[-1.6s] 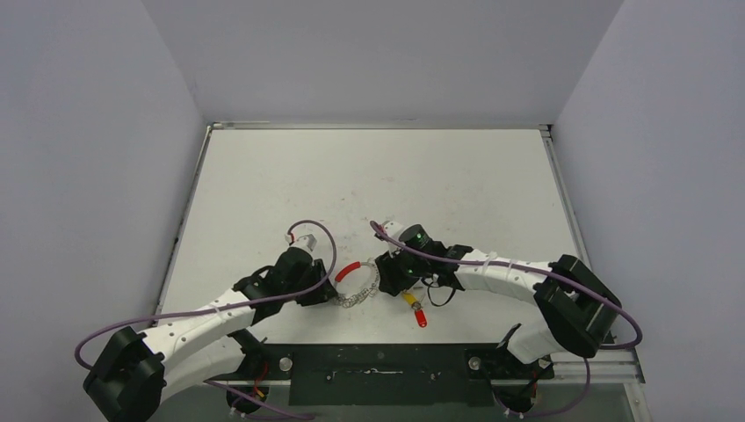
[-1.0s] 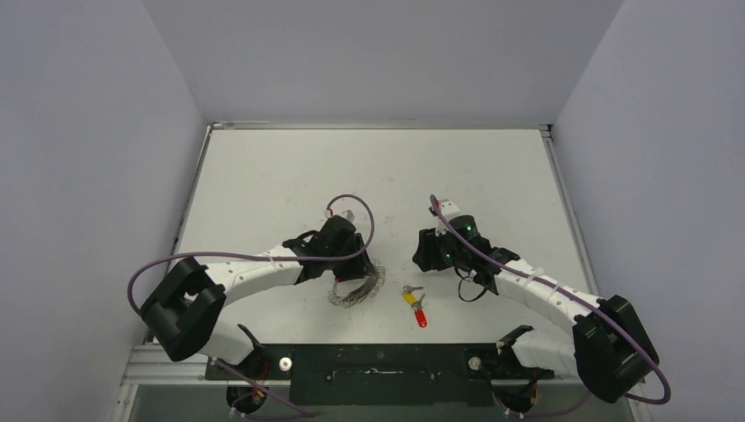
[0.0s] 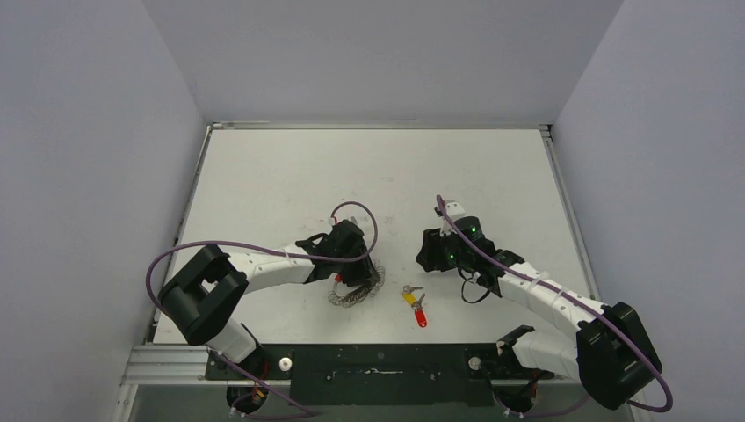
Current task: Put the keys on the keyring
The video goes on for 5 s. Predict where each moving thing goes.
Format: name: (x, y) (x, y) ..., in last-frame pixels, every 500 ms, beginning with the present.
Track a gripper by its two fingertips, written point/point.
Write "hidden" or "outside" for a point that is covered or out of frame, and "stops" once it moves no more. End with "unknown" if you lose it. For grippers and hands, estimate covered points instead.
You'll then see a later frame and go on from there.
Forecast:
large metal keyring with red sleeve: (356, 283) (357, 281) (357, 279) (358, 277) (360, 279) (362, 285) (364, 290) stops
robot's left gripper: (373, 281)/(379, 278) (371, 285)/(376, 283) (373, 285)/(373, 285) (373, 271)/(373, 271) (365, 278)/(365, 278) (363, 282)/(363, 282) (365, 286)/(365, 286) (367, 288)/(367, 288) (364, 288)/(364, 288) (358, 283)/(359, 284) (356, 287)/(360, 293)
robot's right gripper: (418, 258)/(430, 255) (418, 258)/(430, 255) (418, 259)/(430, 255) (415, 251)/(432, 243) (399, 251)/(410, 232) (380, 280)/(382, 266) (368, 293)/(368, 284) (363, 294)/(362, 289) (361, 293)/(361, 293) (365, 289)/(365, 289) (371, 291)/(371, 291)

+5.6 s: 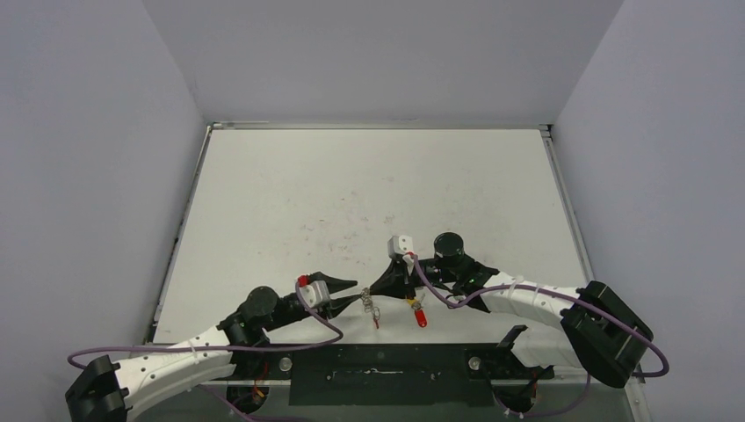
robot's left gripper: (359, 285)/(362, 293) (357, 285)/(359, 290) (361, 299)/(362, 302) (367, 308)/(367, 311) (368, 305)/(369, 308) (370, 305)/(370, 306) (368, 304)/(368, 304) (366, 305)/(366, 305) (366, 306)/(366, 306) (365, 306)/(365, 306) (364, 299)/(365, 304)
robot's right gripper: (370, 291)/(370, 291) (370, 302)/(370, 302) (370, 310)/(370, 310) (370, 307)/(370, 307) (370, 308)/(370, 308) (370, 308)/(370, 308) (369, 308)/(369, 304) (370, 309)/(370, 299) (366, 304)/(366, 304) stops

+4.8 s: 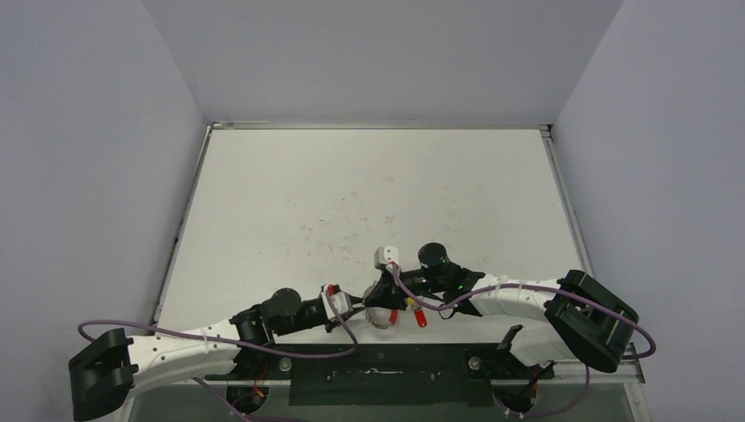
large metal keyring with red sleeve: (381, 305) (362, 308) (363, 309) (365, 310) (366, 307) (365, 308) (364, 309) (364, 308) stops
robot's right gripper: (364, 303)/(364, 303) (359, 297)/(359, 297) (360, 298)/(360, 298) (359, 296)/(359, 296) (359, 296)/(359, 296) (360, 298)/(360, 298) (360, 298)/(360, 298) (361, 301)/(361, 295) (371, 281)/(385, 251) (405, 272)/(431, 267) (417, 295)/(430, 293)

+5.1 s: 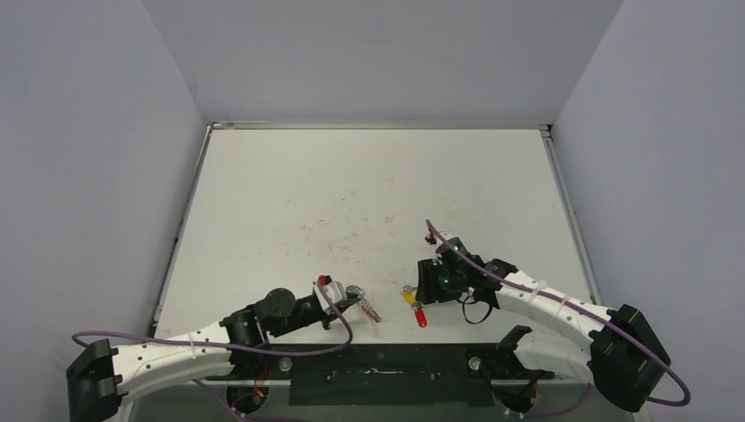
robot's right gripper: (417, 298)/(428, 296) (400, 291)/(409, 289) (398, 291)/(404, 290) (400, 290)/(402, 290) (397, 286)/(399, 285) (409, 293)/(420, 290) (418, 306)/(430, 306) (415, 305)/(420, 306) (415, 306)/(421, 307) (417, 297)/(417, 297) (409, 286)/(426, 276)

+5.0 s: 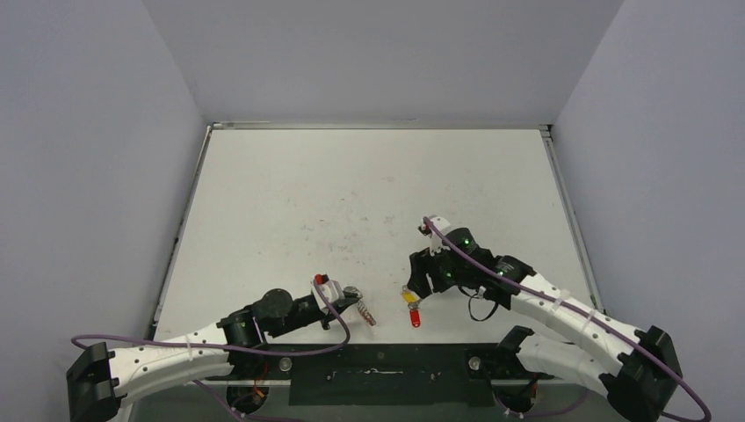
key with yellow tag: (410, 295) (410, 295) (410, 295) (410, 295) (406, 294) (408, 278) (411, 266) (411, 266) (411, 266) (410, 256) (409, 248)
key with red tag: (414, 312) (414, 312) (414, 312) (414, 312) (402, 300) (396, 267) (399, 248) stops
robot's right gripper: (409, 285)/(426, 275) (400, 300)/(406, 279) (400, 304)/(413, 289) (413, 302)/(427, 303) (393, 304)/(406, 307) (384, 258)/(398, 260) (405, 256)/(419, 252) (413, 258)/(421, 255) (408, 257)/(413, 254) (410, 256)/(410, 256) (409, 243)/(409, 243)

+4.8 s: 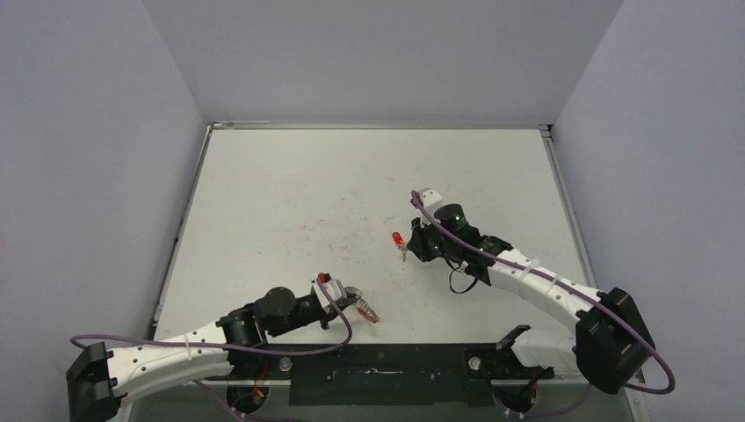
large metal keyring with red sleeve: (362, 305) (364, 305) (367, 307) (370, 309) (370, 311) (368, 311) (368, 310) (372, 309) (372, 309) (372, 312) (374, 321)
key with yellow tag: (409, 247) (402, 262) (385, 287) (379, 296) (376, 300) (374, 301) (374, 301) (373, 298) (372, 301) hidden hidden
robot's left gripper: (358, 298)/(358, 298) (360, 297)/(360, 297) (365, 297)/(365, 297) (368, 297)/(368, 297) (369, 297)/(369, 297) (370, 298)/(370, 298) (370, 298)/(370, 298) (370, 297)/(370, 297) (370, 297)/(370, 297) (369, 301)/(369, 301) (372, 309)/(372, 309)
robot's right gripper: (408, 245)/(408, 245) (403, 258)/(403, 258) (385, 283)/(385, 283) (379, 291)/(379, 291) (374, 300)/(374, 300) (371, 299)/(371, 299) (371, 294)/(371, 294) (375, 289)/(375, 289) (375, 299)/(383, 277) (375, 299)/(381, 271) (376, 304)/(376, 291)

